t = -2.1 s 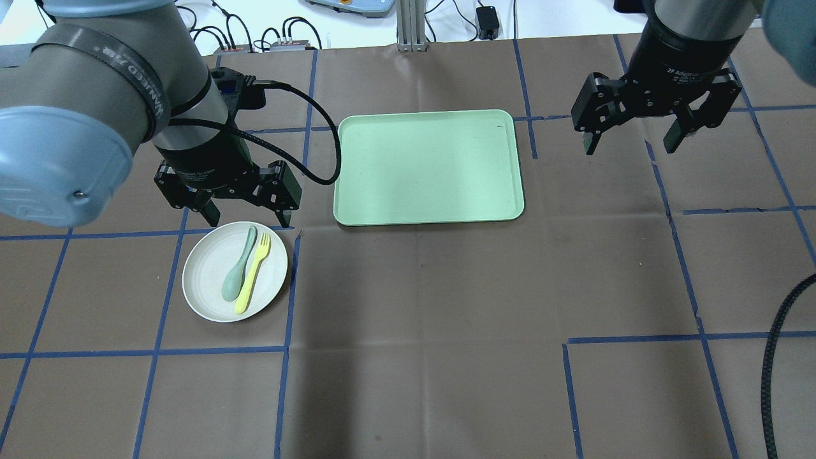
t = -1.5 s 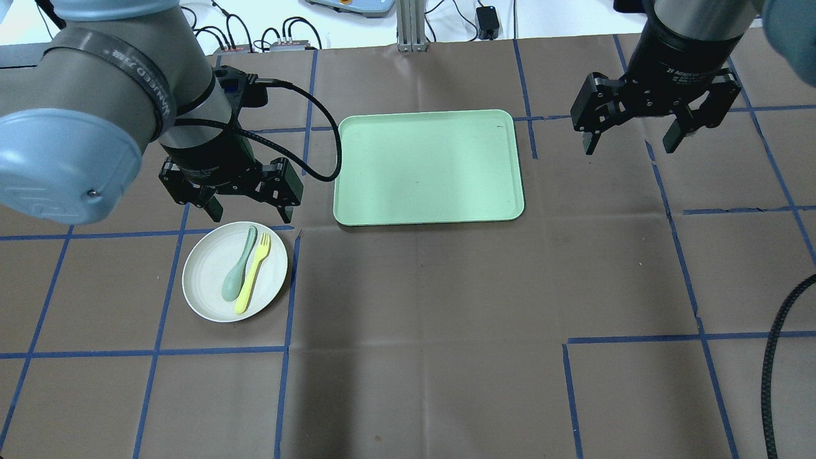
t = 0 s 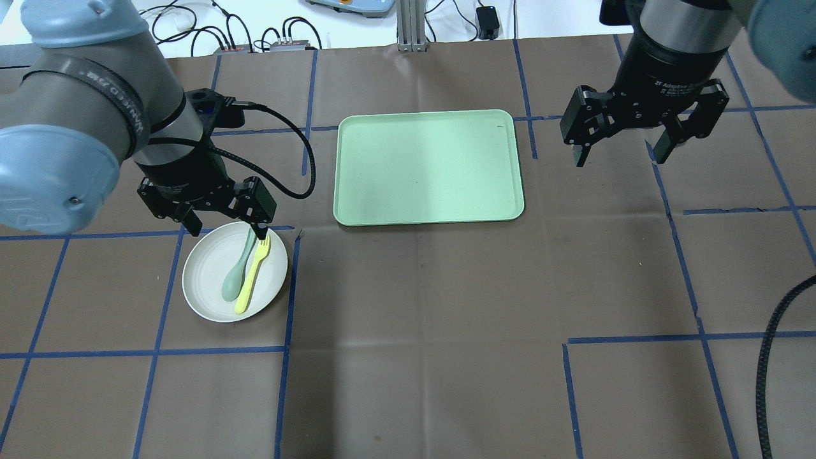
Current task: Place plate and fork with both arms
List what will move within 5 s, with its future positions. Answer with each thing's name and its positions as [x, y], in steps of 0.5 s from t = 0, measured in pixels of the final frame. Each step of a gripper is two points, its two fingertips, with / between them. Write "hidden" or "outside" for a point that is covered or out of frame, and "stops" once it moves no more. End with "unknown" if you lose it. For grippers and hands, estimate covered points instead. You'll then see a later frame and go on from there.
white round plate: [235, 272] [235, 272] [235, 272] [235, 272] [235, 272] [235, 272] [235, 272] [239, 268] [244, 263] [257, 254] [296, 231]
yellow plastic fork: [252, 273] [252, 273] [252, 273] [252, 273] [252, 273] [252, 273] [252, 273] [256, 268] [262, 262] [275, 253] [313, 229]
gray-green plastic spoon: [238, 266] [238, 266] [238, 266] [238, 266] [238, 266] [238, 266] [238, 266] [242, 263] [247, 258] [259, 249] [298, 226]
robot's left gripper: [191, 231]/[249, 235] [154, 238]/[205, 242] [149, 261]/[196, 263] [151, 279]/[193, 274] [165, 272]/[205, 266] [171, 269]/[204, 265] [181, 270]/[201, 268] [187, 271]/[198, 269] [192, 268]/[196, 268] [209, 257]/[211, 257] [247, 237]/[249, 236]

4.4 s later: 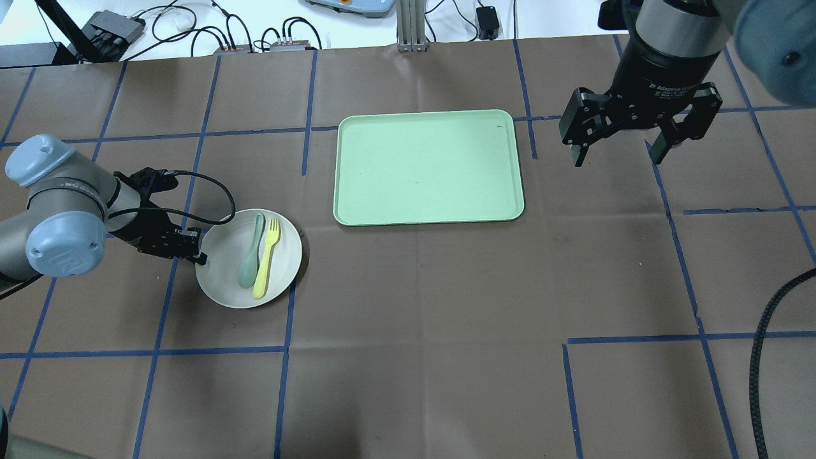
white round plate: [249, 259] [285, 237] [331, 210] [371, 194] [405, 178] [412, 163] [417, 159] stops
yellow plastic fork: [267, 258] [303, 236] [348, 209] [386, 195] [419, 180] [425, 165] [430, 162] stops
gray-green plastic spoon: [251, 254] [287, 232] [332, 206] [371, 191] [405, 175] [411, 160] [417, 157] stops
robot's left gripper: [204, 260]/[205, 260] [236, 244]/[238, 243] [282, 211]/[283, 211] [333, 190]/[335, 190] [358, 172]/[360, 172] [365, 159]/[367, 159] [372, 155]/[373, 155] [369, 157]/[379, 156] [332, 157]/[372, 153] [250, 178]/[303, 182] [198, 232]/[261, 237]

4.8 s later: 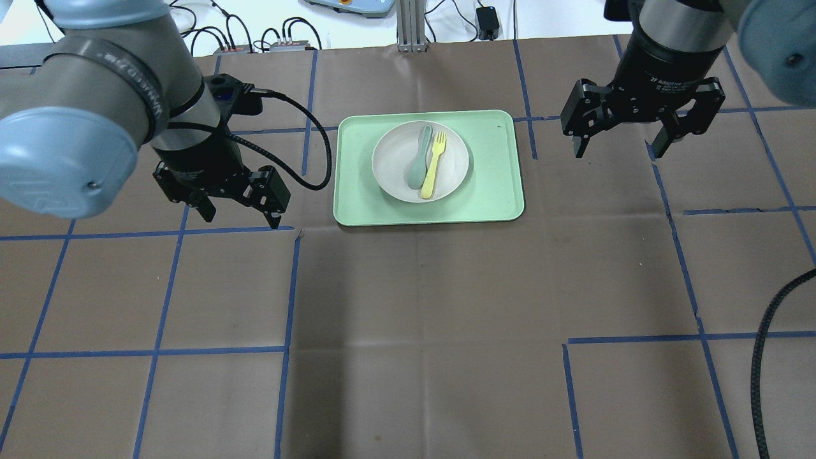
robot's left gripper: [216, 216]/[275, 221] [180, 230]/[248, 237] [180, 227]/[247, 239] [184, 214]/[249, 226] [178, 213]/[248, 217] [178, 222]/[247, 225] [181, 228]/[249, 230] [185, 211]/[253, 213] stops
robot's right gripper: [581, 151]/[653, 152] [575, 139]/[646, 141] [512, 116]/[576, 117] [450, 119]/[505, 118] [438, 128]/[487, 127] [435, 134]/[477, 136] [432, 141]/[464, 142] [430, 149]/[454, 149] [428, 156]/[452, 156] stops

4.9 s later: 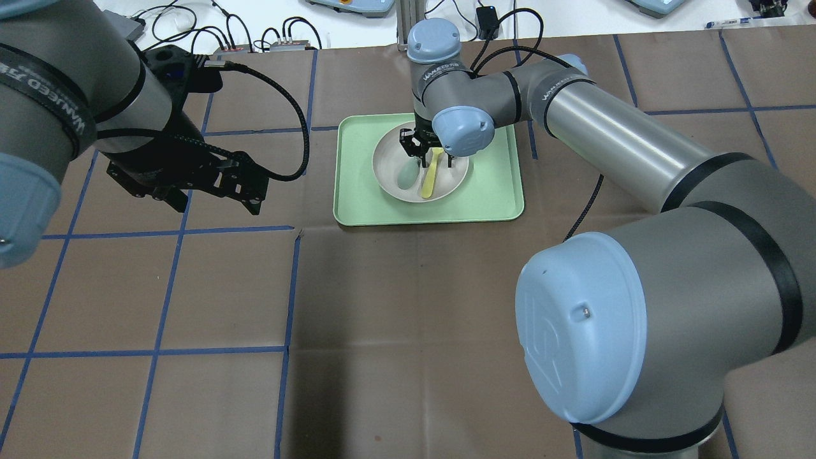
yellow plastic fork: [433, 164] [433, 164] [435, 164] [432, 153] [459, 150] [487, 148] [500, 154] [499, 163] stops
robot's right gripper: [428, 162]/[452, 162] [430, 162]/[451, 162] [435, 162]/[445, 163] [433, 153]/[440, 153] [439, 135]/[446, 135] [480, 138]/[488, 137] [501, 154]/[509, 153] [496, 163]/[503, 163] [490, 160]/[507, 160] [490, 142]/[534, 140] [535, 138]/[591, 134]

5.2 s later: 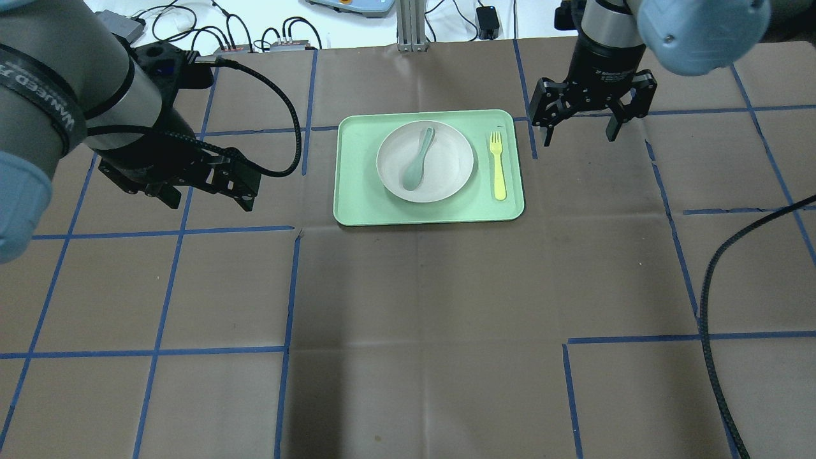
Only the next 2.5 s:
robot's right gripper: [554, 145]/[614, 141] [575, 171]/[643, 168] [580, 168]/[650, 169] [575, 170]/[643, 171] [582, 170]/[651, 170] [583, 169]/[652, 169]

